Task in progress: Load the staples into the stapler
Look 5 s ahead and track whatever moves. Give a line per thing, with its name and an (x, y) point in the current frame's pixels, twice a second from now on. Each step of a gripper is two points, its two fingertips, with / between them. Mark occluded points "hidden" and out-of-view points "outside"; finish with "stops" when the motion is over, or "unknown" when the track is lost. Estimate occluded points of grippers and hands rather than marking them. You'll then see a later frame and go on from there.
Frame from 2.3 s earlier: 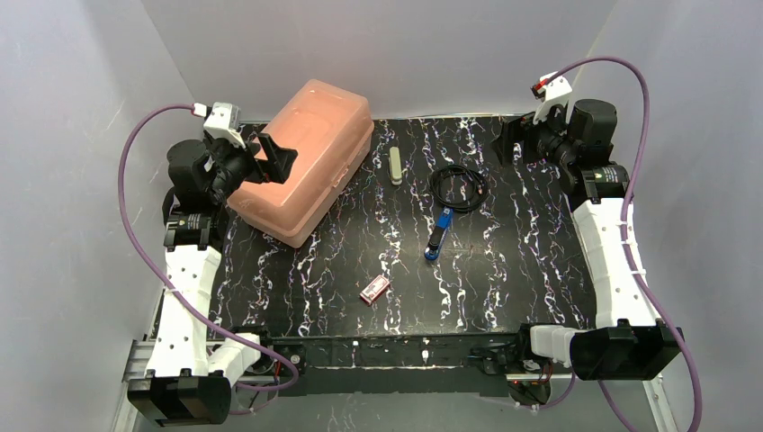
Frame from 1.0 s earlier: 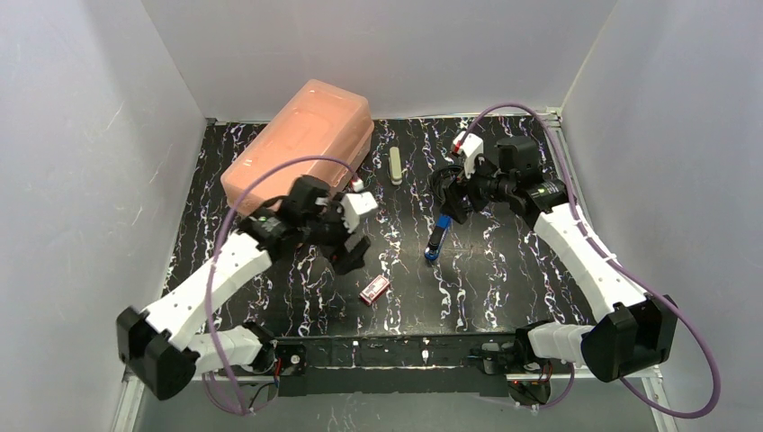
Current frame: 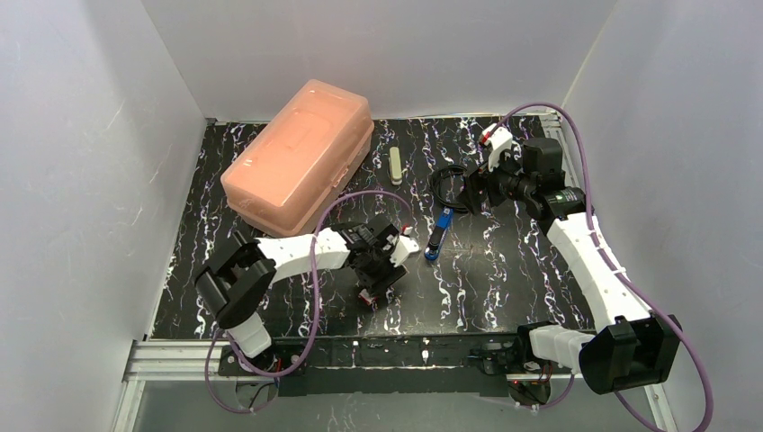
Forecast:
red and white staple box: (374, 289) (388, 277) (397, 270) (397, 270) (397, 270) (397, 270) (397, 266) (396, 257) stops
robot's left gripper: (374, 281)/(382, 294) (398, 263)/(402, 278) (376, 239)/(388, 269) (355, 235)/(367, 259) (348, 248)/(359, 269) (346, 249)/(358, 266) (348, 250)/(361, 260) (365, 247)/(375, 249) (377, 249)/(384, 250) stops
robot's right gripper: (458, 196)/(482, 178) (460, 194)/(485, 177) (447, 210)/(467, 189) (411, 256)/(413, 227) (407, 276)/(404, 248) (403, 273)/(401, 263) (403, 266)/(404, 255) (399, 258)/(401, 247) stops

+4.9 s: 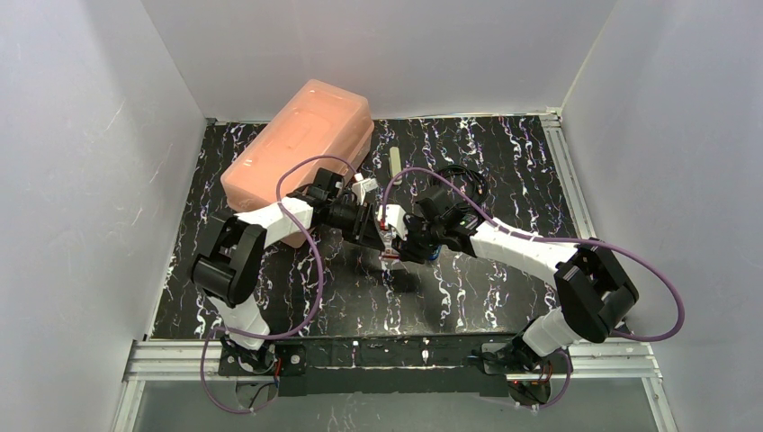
robot's left gripper: (382, 248)/(385, 248) (384, 248)/(385, 248) (385, 256)/(386, 256) (385, 255)/(386, 256) (381, 257)/(382, 257) (378, 258)/(379, 259) (374, 259)/(376, 259) (371, 247)/(384, 252) (365, 223)/(382, 231) (358, 214)/(375, 223) (356, 214)/(373, 223)
robot's right gripper: (400, 257)/(402, 247) (403, 256)/(405, 246) (409, 266)/(411, 256) (408, 266)/(411, 257) (411, 269)/(414, 257) (413, 268)/(416, 258) (417, 272)/(420, 256) (416, 266)/(421, 241) (438, 240)/(435, 213) (444, 245)/(434, 223) (440, 238)/(437, 230)

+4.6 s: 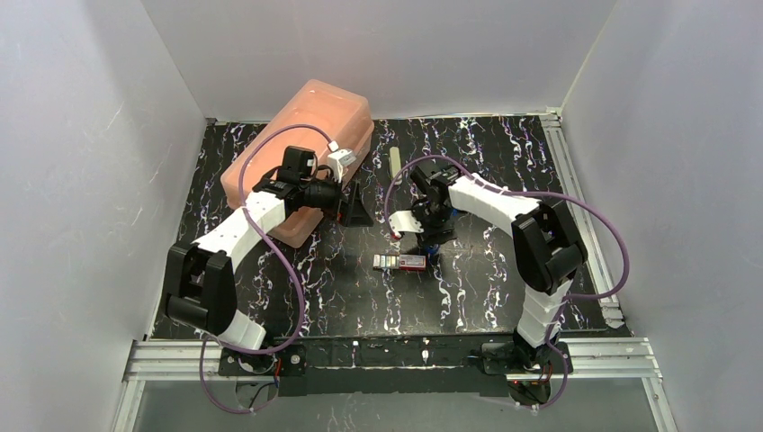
blue stapler: (444, 234) (452, 235) (456, 236) (455, 236) (439, 232) (427, 231) (424, 234) (426, 228) (433, 230) (439, 236) (444, 236)
robot's left gripper: (357, 213)/(374, 222) (356, 213)/(373, 222) (356, 215)/(372, 226) (357, 217)/(371, 231) (389, 217)/(396, 236) (412, 210)/(416, 229) (413, 220)/(414, 225) (411, 215)/(412, 220) (414, 219)/(415, 224) (414, 226)/(415, 231) (412, 232)/(414, 237)
robot's right gripper: (442, 243)/(434, 226) (440, 238)/(438, 229) (444, 240)/(445, 225) (443, 236)/(444, 227) (430, 224)/(431, 216) (416, 223)/(417, 215) (414, 226)/(415, 218) (418, 217)/(419, 210) (445, 214)/(448, 206) (464, 224)/(467, 216) (474, 228)/(477, 219)

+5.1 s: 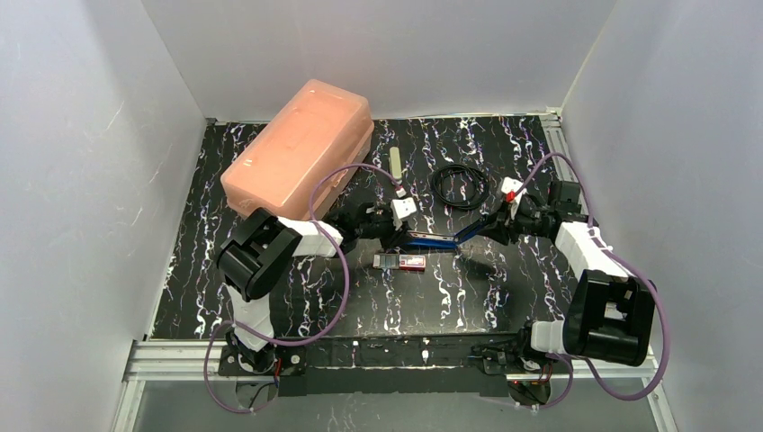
small beige stapler: (396, 165) (396, 165) (396, 165) (396, 165) (396, 165) (396, 165) (396, 165) (404, 166) (414, 167) (420, 173) (419, 188)
robot's left gripper: (411, 233)/(413, 238) (409, 235)/(411, 240) (410, 237)/(412, 242) (410, 240)/(412, 245) (404, 230)/(414, 255) (393, 200)/(409, 229) (355, 196)/(377, 219) (354, 198)/(376, 220) (360, 199)/(378, 223) (380, 194)/(388, 215) (396, 200)/(398, 217)
robot's right gripper: (478, 229)/(482, 220) (489, 233)/(493, 225) (498, 238)/(503, 228) (506, 238)/(517, 219) (492, 196)/(508, 174) (423, 181)/(442, 165) (389, 162)/(410, 152) (391, 163)/(405, 158) (404, 171)/(411, 167) (411, 182)/(414, 174) (410, 204)/(411, 195)

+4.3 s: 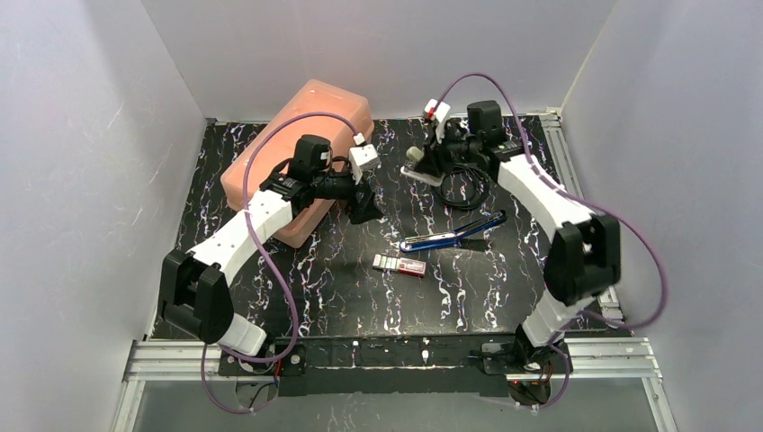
small beige stapler: (421, 168) (420, 183) (418, 197) (417, 209) (421, 209) (423, 212) (424, 214) (424, 213) (421, 209) (414, 203) (407, 207)
robot's left gripper: (373, 192)/(384, 214) (389, 198)/(393, 217) (404, 209)/(405, 221) (405, 213)/(406, 217) (402, 217)/(402, 221) (399, 218)/(399, 222) (396, 223)/(397, 227) (398, 220)/(398, 225) (385, 212)/(393, 233) (377, 201)/(387, 230) (371, 205)/(381, 236)
robot's right gripper: (414, 168)/(419, 160) (411, 202)/(412, 194) (410, 205)/(410, 197) (410, 208)/(411, 200) (420, 203)/(420, 195) (434, 204)/(434, 196) (436, 207)/(437, 201) (438, 203)/(438, 196) (441, 184)/(443, 176) (423, 192)/(425, 185) (410, 204)/(410, 196)

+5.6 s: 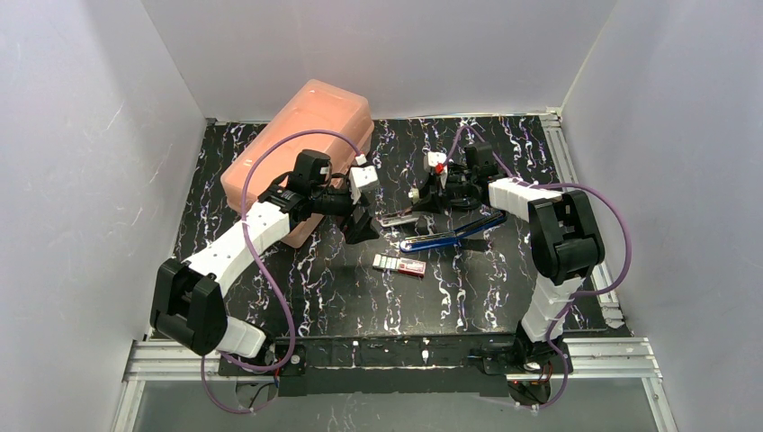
small beige stapler: (405, 211) (406, 216) (406, 218) (406, 214) (409, 204) (409, 206) (410, 207) (410, 202) (414, 199) (414, 197) (405, 195)
robot's left gripper: (370, 205)/(380, 235) (369, 204)/(379, 235) (369, 206)/(379, 237) (366, 214)/(376, 244) (370, 208)/(380, 236) (387, 197)/(392, 223) (401, 207)/(403, 224) (396, 209)/(397, 217) (394, 203)/(397, 211) (394, 204)/(397, 213) (387, 205)/(390, 212)
robot's right gripper: (411, 207)/(411, 198) (412, 214)/(413, 201) (400, 220)/(401, 201) (393, 215)/(394, 208) (397, 200)/(398, 192) (399, 203)/(399, 194) (398, 202)/(397, 193) (416, 185)/(416, 178) (434, 177)/(435, 171) (432, 178)/(433, 172) (432, 177)/(436, 164)

